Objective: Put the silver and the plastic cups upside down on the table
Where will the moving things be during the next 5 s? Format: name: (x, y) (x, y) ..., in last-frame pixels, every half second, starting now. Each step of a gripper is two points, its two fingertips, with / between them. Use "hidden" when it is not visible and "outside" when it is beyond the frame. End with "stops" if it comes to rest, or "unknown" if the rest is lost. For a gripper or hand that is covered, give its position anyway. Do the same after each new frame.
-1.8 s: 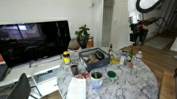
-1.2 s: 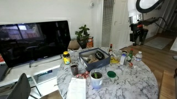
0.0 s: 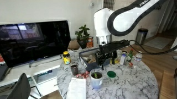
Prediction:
green and white packet: (96, 79) (96, 79) (96, 79) (96, 79) (96, 79) (97, 79) (96, 78) (96, 68) (100, 56) (112, 54) (116, 61)
gripper: (113, 64)/(103, 69) (109, 63)/(99, 66) (104, 67)/(94, 69) (100, 71)/(94, 72) (99, 73)/(94, 74) (97, 74)/(96, 75) (97, 73)/(95, 74) (97, 63)/(95, 64) (101, 50)/(99, 50) (114, 49)/(112, 49) (118, 58)/(116, 57)

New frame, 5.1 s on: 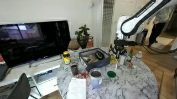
green and white packet: (117, 62) (118, 65) (119, 67) (120, 69) stops
translucent plastic cup: (96, 79) (96, 79) (96, 79) (96, 79) (96, 79) (96, 78) (100, 77) (104, 77) (105, 78) (106, 78) (104, 80)
silver metal cup: (96, 77) (96, 77) (96, 77) (96, 77) (96, 77) (96, 77) (100, 76) (103, 76) (104, 77) (104, 77) (103, 81)
gripper: (118, 59)/(117, 58) (120, 64)/(119, 64) (118, 63)/(113, 61) (113, 64)/(103, 62) (109, 70)/(99, 71) (105, 74)/(98, 74) (104, 71)/(103, 71) (107, 70)/(106, 70) (106, 72)/(104, 73) (107, 71)/(101, 76) (106, 74)/(98, 81)

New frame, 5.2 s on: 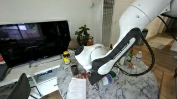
translucent plastic cup: (103, 81) (104, 83) (104, 84) (105, 84) (105, 85) (105, 87) (106, 87) (107, 88) (108, 88) stops
silver metal cup: (102, 82) (102, 84) (103, 84) (103, 85) (104, 86) (104, 88) (105, 89) (106, 89) (108, 90) (109, 90) (110, 90)
gripper: (104, 75)/(96, 81) (102, 74)/(93, 79) (107, 69)/(96, 71) (113, 75)/(102, 74) (112, 80)/(102, 76) (114, 83)/(104, 79) (114, 84)/(104, 80) (114, 84)/(104, 81) (113, 81)/(102, 81) (112, 81)/(102, 81) (109, 81)/(100, 84)

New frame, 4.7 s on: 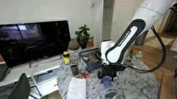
translucent plastic cup: (110, 88) (108, 88) (107, 87) (106, 86) (106, 85) (106, 85) (104, 84) (101, 83) (100, 80) (99, 80) (99, 79)
silver metal cup: (110, 90) (109, 90) (108, 88) (108, 86) (108, 86) (107, 86) (105, 85) (102, 83) (101, 82) (103, 83) (104, 84)
gripper: (112, 81)/(102, 83) (107, 81)/(99, 86) (104, 79)/(99, 86) (102, 78)/(100, 86) (102, 78)/(100, 86) (101, 78)/(100, 85) (99, 78)/(99, 84) (96, 77)/(95, 82) (95, 75)/(95, 79) (95, 74)/(95, 79) (95, 72)/(95, 76)

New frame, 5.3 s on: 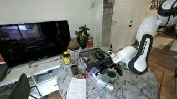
translucent plastic cup: (98, 77) (95, 79) (92, 79) (91, 78) (89, 77) (89, 76) stops
silver metal cup: (105, 85) (106, 90) (105, 93) stops
gripper: (96, 71)/(96, 75) (93, 72)/(92, 77) (91, 72)/(90, 77) (87, 71)/(87, 76) (87, 70)/(87, 76) (89, 69)/(88, 75) (94, 72)/(94, 78) (97, 70)/(98, 77) (102, 75)/(102, 83) (103, 82)/(102, 91) (100, 80)/(99, 89)

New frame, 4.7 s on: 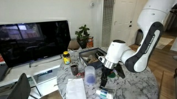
silver metal cup: (105, 93) (105, 93) (106, 92) (105, 90) (103, 87) (104, 87) (103, 89) (99, 88) (96, 86) (96, 84) (96, 80)
gripper: (101, 80)/(101, 88) (99, 83)/(98, 92) (101, 87)/(101, 96) (102, 87)/(102, 95) (97, 82)/(97, 89) (97, 84)/(100, 90) (96, 84)/(99, 91) (93, 84)/(97, 92) (90, 80)/(93, 88) (91, 78)/(93, 86) (92, 76)/(93, 83)

